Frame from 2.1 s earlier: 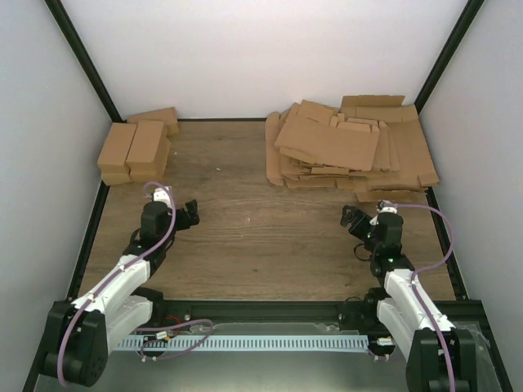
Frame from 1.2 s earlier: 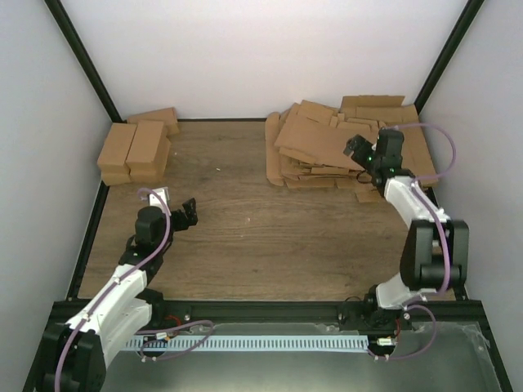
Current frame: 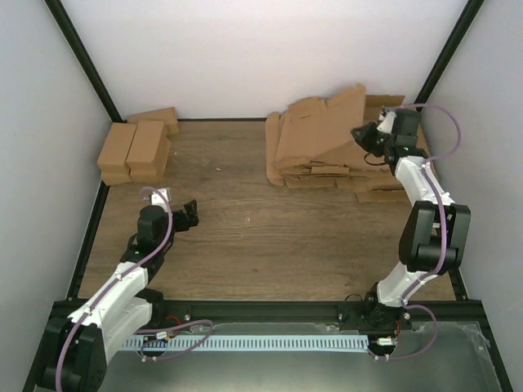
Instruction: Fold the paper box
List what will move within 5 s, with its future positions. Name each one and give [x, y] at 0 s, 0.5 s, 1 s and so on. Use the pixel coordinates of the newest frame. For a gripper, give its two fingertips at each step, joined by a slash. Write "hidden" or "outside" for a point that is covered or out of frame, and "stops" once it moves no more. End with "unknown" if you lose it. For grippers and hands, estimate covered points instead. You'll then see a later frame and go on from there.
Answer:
brown cardboard box blank: [320, 131] [260, 180] [264, 224] [259, 231] [255, 230] [255, 223] [260, 225] [263, 238] [272, 246] stops
robot's left gripper: [169, 205]/[195, 201] [160, 207]/[186, 199] [185, 220]/[205, 209] [200, 240]/[213, 230] [209, 247]/[215, 242] [211, 220]/[211, 220] [221, 203]/[221, 203] [233, 209]/[233, 209] [248, 215]/[248, 215] [252, 219]/[252, 220] [251, 221]/[252, 222]
robot's right gripper: [351, 131]/[351, 132] [309, 167]/[310, 167] [310, 224]/[314, 226] [305, 216]/[325, 221] [289, 224]/[308, 226] [285, 240]/[303, 239] [286, 240]/[309, 240] [286, 239]/[295, 238] [281, 246]/[283, 247] [279, 246]/[281, 246] [280, 222]/[285, 223]

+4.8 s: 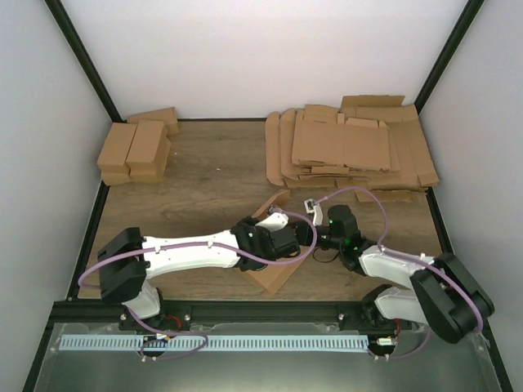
robot's left gripper: [251, 220]/[251, 221] [252, 221]/[253, 222] [253, 222]/[256, 227] [248, 215]/[269, 231] [237, 208]/[252, 213] [247, 213]/[255, 216] stops
robot's right gripper: [280, 229]/[284, 229] [271, 199]/[276, 203] [268, 205]/[269, 206] [268, 204]/[269, 205] [267, 205]/[268, 205] [266, 204]/[268, 205] [269, 205]/[274, 207] [288, 200]/[296, 200] [283, 200]/[295, 193] [286, 200]/[298, 192] [280, 192]/[292, 185]

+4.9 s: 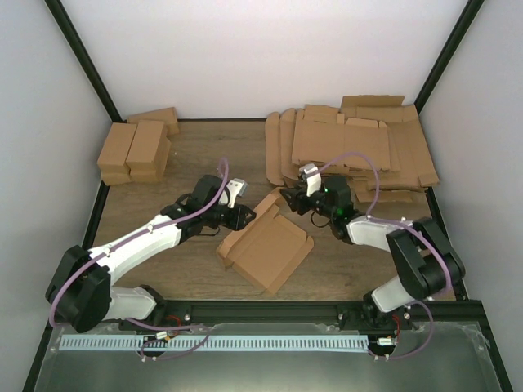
brown cardboard box blank: [265, 243] [266, 244] [267, 244] [268, 244] [268, 244] [259, 240] [252, 235] [254, 239] [265, 250] [270, 249] [275, 248]
robot's left gripper: [248, 213]/[255, 215] [250, 214]/[256, 216] [250, 214]/[256, 216] [250, 213]/[257, 215] [249, 213]/[256, 215] [239, 208]/[245, 208] [230, 204]/[236, 203] [231, 209]/[237, 208] [244, 221]/[250, 222] [245, 219]/[252, 221] [248, 219]/[255, 221]
robot's right gripper: [281, 191]/[293, 183] [277, 197]/[286, 190] [275, 195]/[278, 192] [276, 196]/[276, 196] [274, 199]/[275, 199] [267, 191]/[268, 191] [260, 183]/[261, 183] [258, 188]/[260, 188] [260, 205]/[267, 206] [265, 215]/[276, 213] [281, 184]/[288, 183]

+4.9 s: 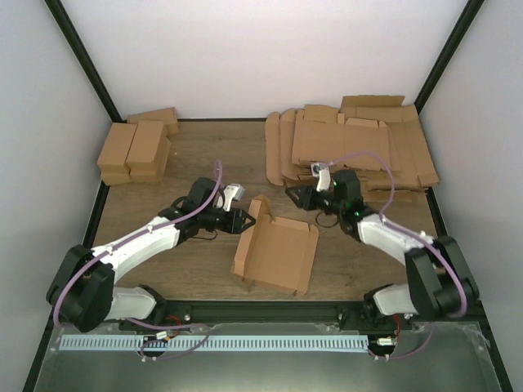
robot's left gripper: [247, 219]/[254, 221] [254, 220]/[261, 222] [257, 223]/[264, 226] [258, 225]/[264, 228] [259, 225]/[265, 228] [259, 225]/[266, 227] [260, 223]/[267, 226] [260, 223]/[267, 226] stops
robot's right gripper: [285, 190]/[294, 190] [265, 195]/[269, 196] [268, 207]/[271, 207] [277, 215]/[282, 213] [271, 223]/[276, 218] [271, 219]/[275, 213] [271, 221]/[277, 211] [279, 218]/[285, 206] [272, 216]/[274, 203] [272, 220]/[272, 208] [272, 225]/[272, 209]

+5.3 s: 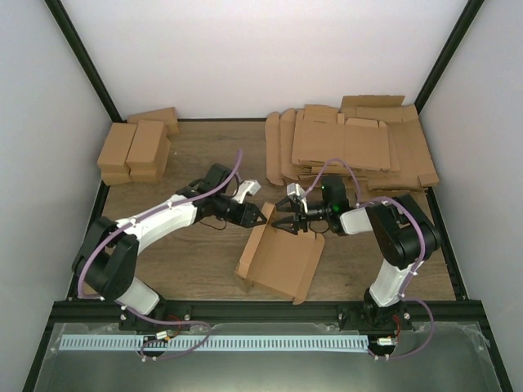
brown cardboard box blank: [279, 256] [274, 257] [267, 259] [261, 260] [262, 260] [273, 263] [267, 263] [259, 259] stops
robot's left gripper: [259, 218]/[265, 220] [261, 214]/[268, 216] [265, 214]/[271, 216] [267, 214]/[273, 216] [270, 213]/[275, 215] [269, 214]/[274, 216] [272, 215]/[276, 217] [273, 212]/[277, 215] stops
robot's right gripper: [272, 225]/[272, 209] [271, 232]/[275, 216] [273, 232]/[278, 218] [273, 232]/[279, 218] [275, 229]/[280, 218] [270, 228]/[277, 216] [271, 242]/[283, 219] [276, 247]/[284, 226] [278, 244]/[286, 226] [289, 227]/[300, 216] [287, 231]/[298, 221]

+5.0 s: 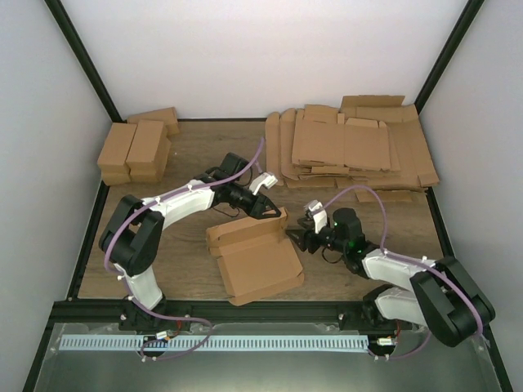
brown cardboard box blank: [255, 257] [257, 257] [265, 259] [258, 257] [259, 257] [260, 257] [261, 258] [265, 259] stops
robot's left gripper: [275, 211]/[279, 214] [276, 210]/[280, 212] [276, 209]/[280, 212] [276, 209]/[280, 211] [275, 209]/[279, 211] [276, 208]/[280, 211] [277, 207]/[281, 210] [276, 206]/[280, 209] [273, 210]/[280, 215] [270, 209]/[278, 212] [262, 215]/[272, 216]
robot's right gripper: [287, 231]/[298, 221] [275, 228]/[284, 218] [272, 229]/[282, 215] [280, 233]/[290, 217] [294, 223]/[305, 211] [289, 225]/[298, 216] [283, 222]/[289, 215] [280, 220]/[284, 215] [278, 218]/[281, 216] [275, 218]/[275, 217] [273, 218]/[277, 215]

